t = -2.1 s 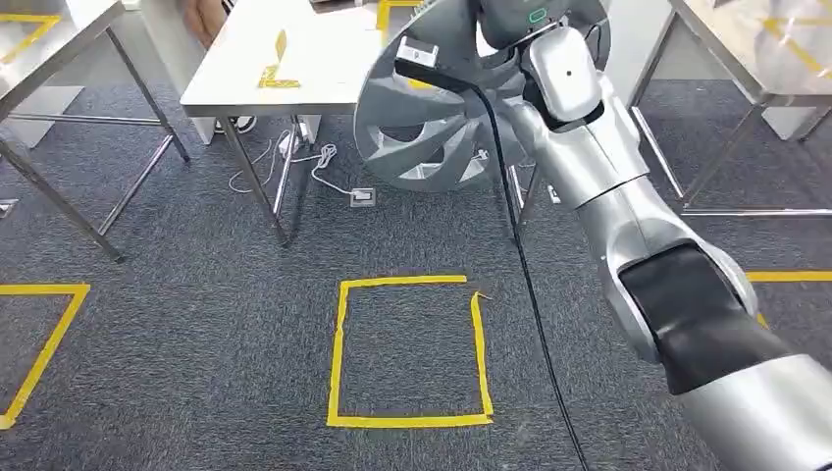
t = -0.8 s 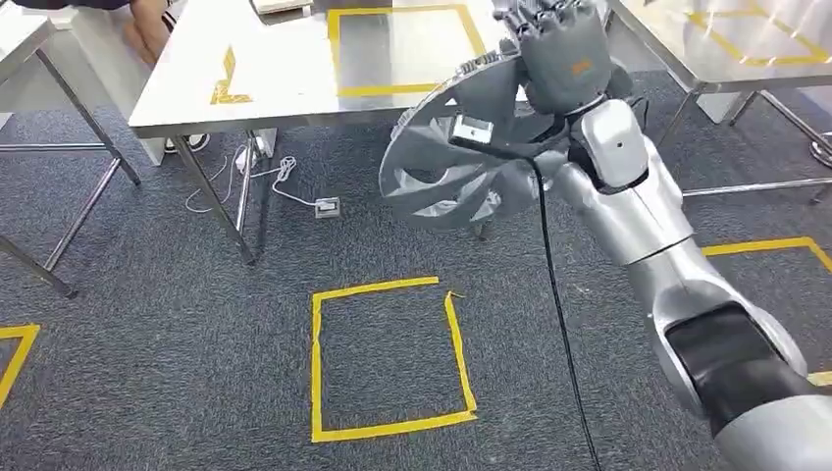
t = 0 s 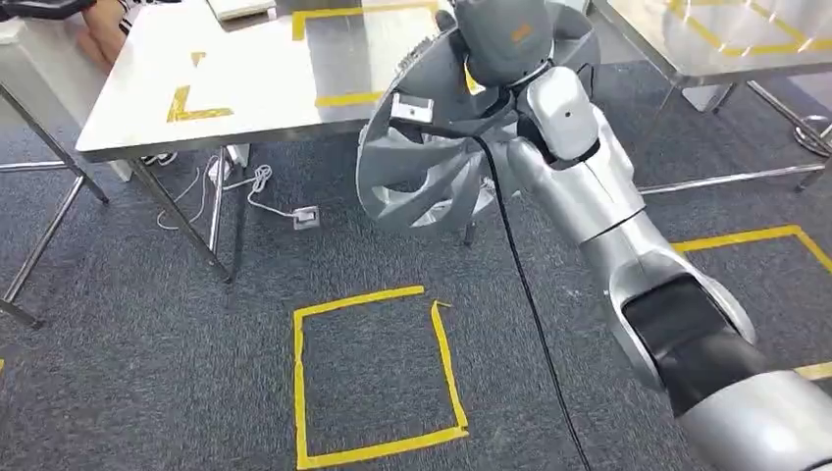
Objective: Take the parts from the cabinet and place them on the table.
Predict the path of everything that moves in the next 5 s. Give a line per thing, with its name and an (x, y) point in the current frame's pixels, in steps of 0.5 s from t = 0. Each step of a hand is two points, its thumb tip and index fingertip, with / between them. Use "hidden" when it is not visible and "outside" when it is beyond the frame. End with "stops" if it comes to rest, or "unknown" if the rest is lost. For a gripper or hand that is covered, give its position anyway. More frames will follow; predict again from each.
silver hubcap: (477, 117) (439, 127) (455, 126) (425, 121) (396, 116) (380, 115) (423, 129) (428, 136) (416, 138) (377, 140) (442, 133)
right robot hand: (442, 60)/(445, 0) (463, 73)/(463, 0) (406, 65)/(403, 0) (400, 59)/(399, 0) (394, 54)/(396, 0) (394, 52)/(396, 0) (411, 65)/(412, 0) (418, 75)/(416, 1) (410, 77)/(404, 1) (403, 83)/(397, 4) (398, 81)/(387, 3)

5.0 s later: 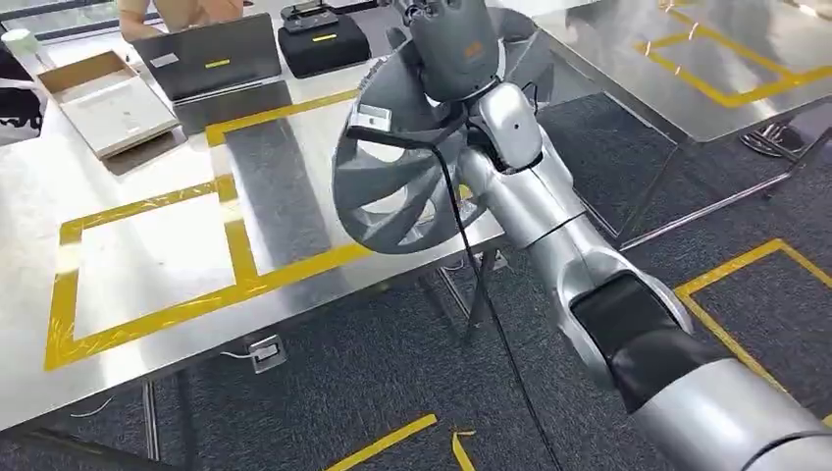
silver hubcap: (442, 133) (380, 143) (342, 143) (304, 143) (287, 159) (275, 179) (292, 179) (310, 179) (313, 183) (309, 182) (279, 175)
right robot hand: (398, 81)/(387, 3) (387, 73)/(382, 0) (353, 86)/(341, 4) (319, 99)/(299, 7) (303, 104)/(280, 8) (291, 107)/(266, 8) (295, 117)/(282, 32) (319, 144)/(308, 75) (330, 159)/(313, 94) (337, 153)/(319, 87) (343, 149)/(321, 83)

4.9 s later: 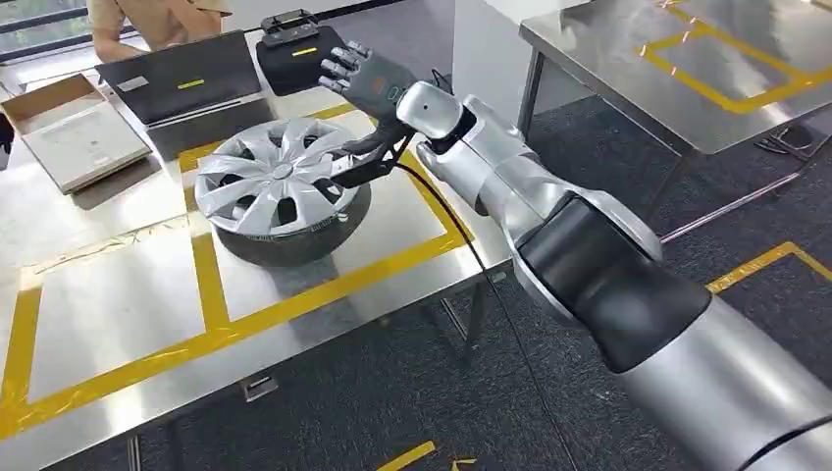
silver hubcap: (279, 178) (279, 160) (281, 141) (289, 119) (294, 100) (309, 83) (317, 70) (334, 61) stops
right robot hand: (342, 147)/(320, 81) (350, 155)/(323, 91) (354, 164)/(323, 101) (346, 175)/(314, 112) (352, 175)/(329, 112) (357, 177)/(338, 116) (362, 188)/(346, 130) (367, 199)/(354, 144) (382, 200)/(369, 147) (400, 258)/(395, 212) (416, 312)/(417, 282)

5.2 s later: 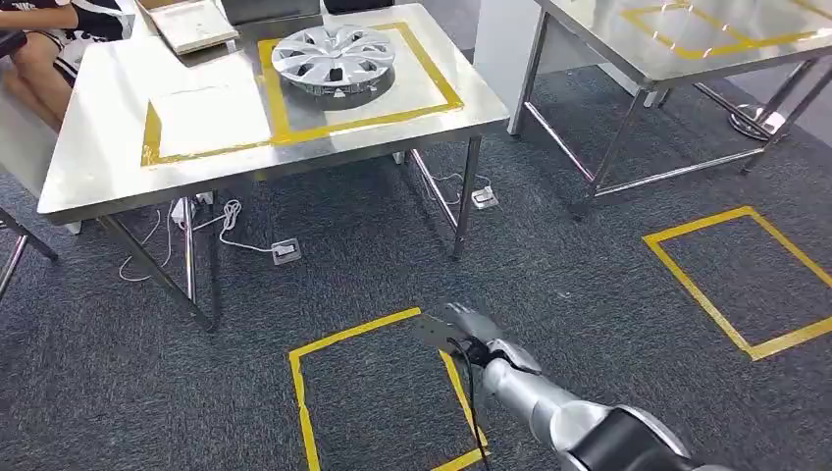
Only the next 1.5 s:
silver hubcap: (333, 57) (334, 59) (322, 63) (303, 65)
right robot hand: (422, 334)/(426, 310) (469, 387)/(473, 364) (515, 437)/(520, 417) (532, 455)/(537, 438)

